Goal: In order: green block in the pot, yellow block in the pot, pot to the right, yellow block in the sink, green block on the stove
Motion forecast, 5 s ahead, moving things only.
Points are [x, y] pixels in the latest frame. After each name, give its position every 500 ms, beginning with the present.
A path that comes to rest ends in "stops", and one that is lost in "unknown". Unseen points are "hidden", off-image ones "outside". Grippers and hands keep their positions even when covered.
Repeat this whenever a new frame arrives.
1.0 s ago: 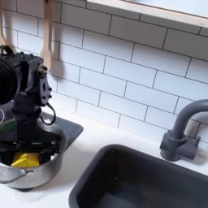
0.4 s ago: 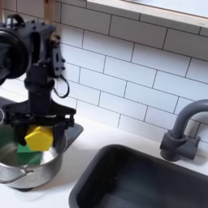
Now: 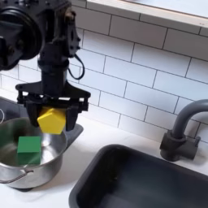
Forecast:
yellow block: [52, 121] [84, 132] [116, 143] [126, 176] [128, 205] [131, 206] stops
gripper: [54, 120] [90, 128] [118, 140] [134, 150] [131, 150] [103, 132] [64, 116] [36, 121] [23, 123] [26, 127] [22, 128]

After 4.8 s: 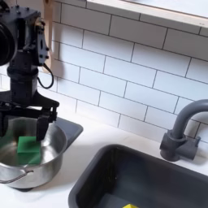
green block: [29, 150] [29, 150] [29, 150] [30, 150] [31, 151] [32, 152] [38, 149] [31, 128] [9, 111] hidden hidden
gripper: [22, 128] [22, 132] [24, 133] [28, 141] [32, 144] [32, 144] [38, 140] [36, 120] [8, 101] outside outside

